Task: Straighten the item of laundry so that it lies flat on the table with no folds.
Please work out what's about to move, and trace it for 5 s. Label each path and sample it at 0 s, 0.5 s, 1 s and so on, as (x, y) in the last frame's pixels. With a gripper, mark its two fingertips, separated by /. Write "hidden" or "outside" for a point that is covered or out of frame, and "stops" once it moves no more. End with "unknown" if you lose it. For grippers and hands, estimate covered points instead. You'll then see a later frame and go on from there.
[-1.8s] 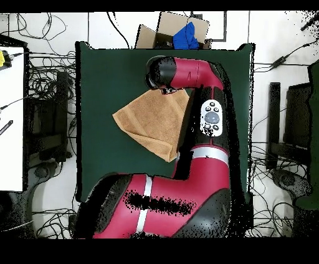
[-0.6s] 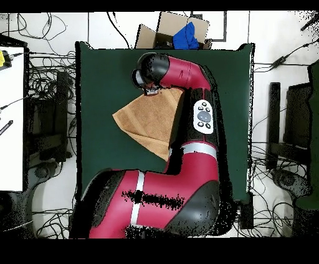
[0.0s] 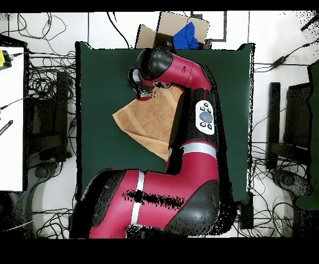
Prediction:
gripper: (141, 95)/(141, 95) (146, 97)/(146, 97) (148, 102)/(148, 102) (142, 113)/(142, 113) (130, 120)/(130, 120) (123, 123)/(123, 123) (123, 130)/(123, 130) (127, 141)/(127, 141) (133, 147)/(133, 147) (150, 143)/(150, 143) (152, 139)/(152, 139)

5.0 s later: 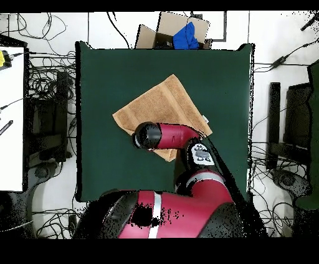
gripper: (152, 139)/(152, 139) (158, 138)/(158, 138) (164, 154)/(164, 154) (157, 168)/(157, 168) (153, 158)/(153, 158) (156, 153)/(156, 153) (160, 151)/(160, 151) (171, 132)/(171, 132) (177, 122)/(177, 122) (180, 125)/(180, 125) (180, 130)/(180, 130)

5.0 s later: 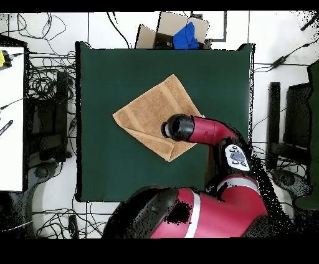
gripper: (180, 130)/(180, 130) (179, 131)/(179, 131) (175, 132)/(175, 132) (173, 133)/(173, 133) (170, 133)/(170, 133) (168, 133)/(168, 133) (166, 132)/(166, 132) (159, 130)/(159, 130) (156, 129)/(156, 129) (173, 127)/(173, 127) (169, 126)/(169, 126)

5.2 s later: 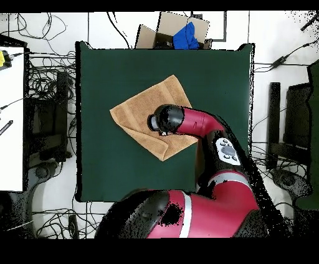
gripper: (163, 125)/(163, 125) (161, 124)/(161, 124) (160, 121)/(160, 121) (157, 120)/(157, 120) (150, 120)/(150, 120) (146, 118)/(146, 118) (136, 117)/(136, 117) (126, 130)/(126, 130) (122, 131)/(122, 131) (123, 130)/(123, 130) (133, 122)/(133, 122)

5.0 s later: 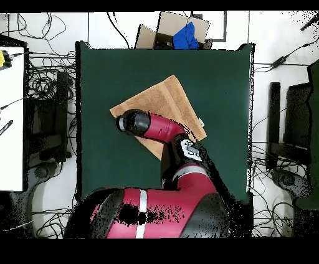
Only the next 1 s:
gripper: (135, 121)/(135, 121) (141, 113)/(141, 113) (139, 111)/(139, 111)

